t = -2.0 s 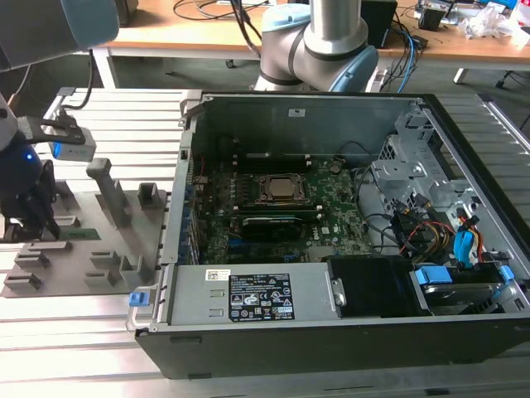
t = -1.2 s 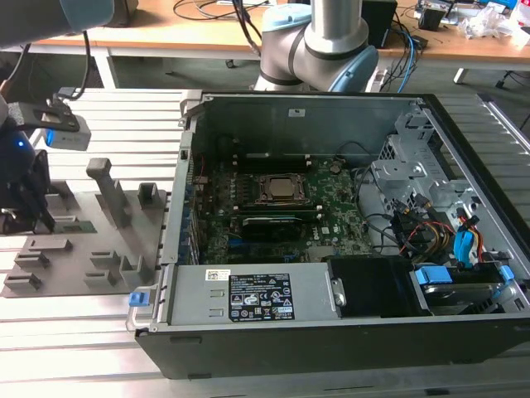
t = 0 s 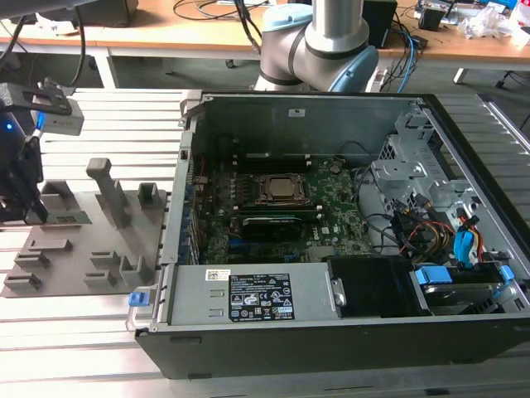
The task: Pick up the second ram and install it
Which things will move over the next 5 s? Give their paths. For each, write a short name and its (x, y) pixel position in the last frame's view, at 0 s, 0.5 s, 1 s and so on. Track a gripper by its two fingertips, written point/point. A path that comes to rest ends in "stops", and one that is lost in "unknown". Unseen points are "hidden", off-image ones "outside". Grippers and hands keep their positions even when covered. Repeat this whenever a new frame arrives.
green RAM stick: (37, 219) (35, 216) (32, 212) (28, 207) (25, 201) (21, 195) (17, 190) (13, 183) (11, 175) (9, 164) (8, 156)
black robot gripper: (34, 223)/(36, 218) (31, 220)/(33, 215) (28, 216)/(30, 211) (25, 211)/(26, 206) (21, 206)/(22, 201) (16, 199)/(18, 195) (12, 194)/(13, 189) (7, 187)/(9, 182) (2, 179)/(4, 174) (0, 168)/(1, 163) outside

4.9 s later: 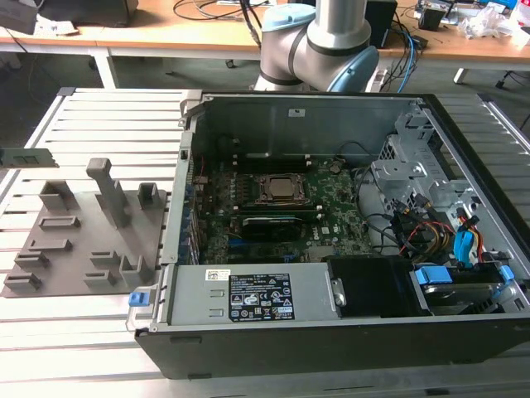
green RAM stick: (8, 158) (7, 145) (7, 137) (7, 137) (14, 137) (26, 137) (45, 137) (65, 137) (84, 137) (103, 137) (119, 137)
black robot gripper: outside outside outside outside (17, 141)/(19, 136) (25, 141)/(26, 136) (44, 141)/(46, 136) (64, 141)/(66, 136) (84, 141)/(85, 136) (103, 140)/(105, 135) (120, 140)/(121, 135)

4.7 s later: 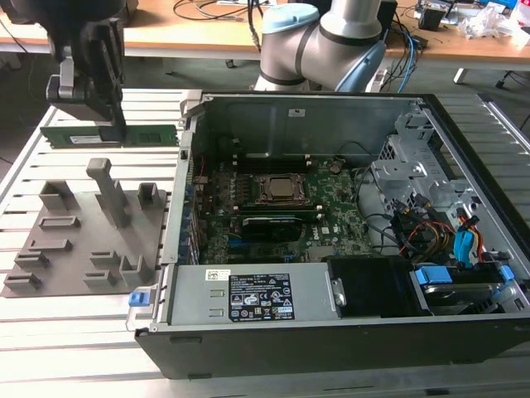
green RAM stick: (111, 137) (125, 137) (138, 136) (152, 136) (166, 136) (192, 136) (217, 136) (237, 136) (256, 135) (275, 135) (284, 136)
black robot gripper: (111, 140)/(113, 135) (125, 140)/(127, 135) (140, 140)/(141, 135) (154, 140)/(155, 135) (168, 139)/(169, 134) (195, 139)/(196, 134) (221, 138)/(222, 133) (241, 138)/(242, 133) (261, 138)/(262, 133) (282, 138)/(282, 133) (292, 139)/(292, 134)

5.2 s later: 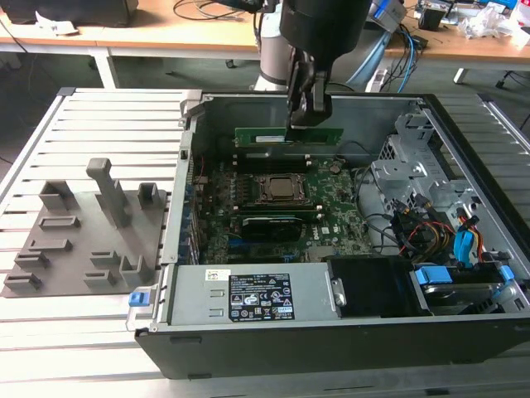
green RAM stick: (288, 137) (292, 139) (297, 142) (301, 144) (302, 150) (303, 155) (304, 160) (305, 164) stops
black robot gripper: (296, 139)/(296, 134) (300, 142)/(300, 137) (304, 144)/(304, 139) (309, 147)/(309, 142) (310, 152)/(310, 147) (311, 157)/(311, 152) (312, 162)/(312, 157) (312, 167)/(312, 162) stops

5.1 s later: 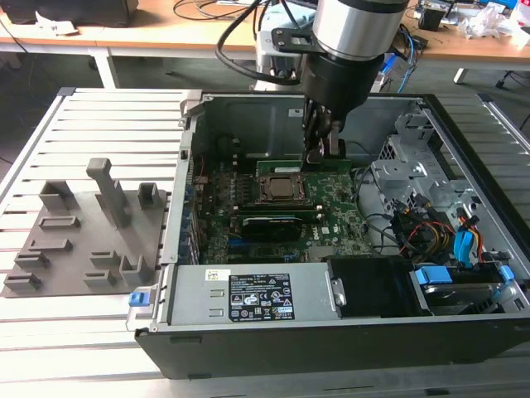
green RAM stick: (303, 168) (302, 172) (301, 176) (300, 179) (300, 182) (298, 183) (297, 182) (295, 180) (290, 183) (289, 186) (288, 190)
black robot gripper: (311, 171)/(311, 166) (309, 175)/(309, 170) (308, 178)/(308, 173) (307, 181)/(307, 176) (306, 185)/(306, 180) (305, 186)/(305, 181) (303, 184)/(303, 179) (301, 183)/(301, 178) (296, 185)/(296, 180) (294, 189)/(294, 184) (293, 192)/(293, 187)

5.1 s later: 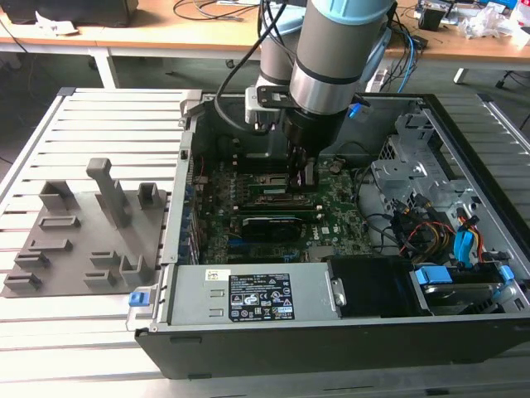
green RAM stick: (288, 191) (287, 193) (285, 196) (284, 199) (281, 202) (280, 202) stops
black robot gripper: (293, 193)/(293, 188) (291, 196)/(291, 191) (290, 198)/(290, 194) (288, 201)/(288, 197) (285, 203)/(285, 199) (284, 204)/(284, 200) stops

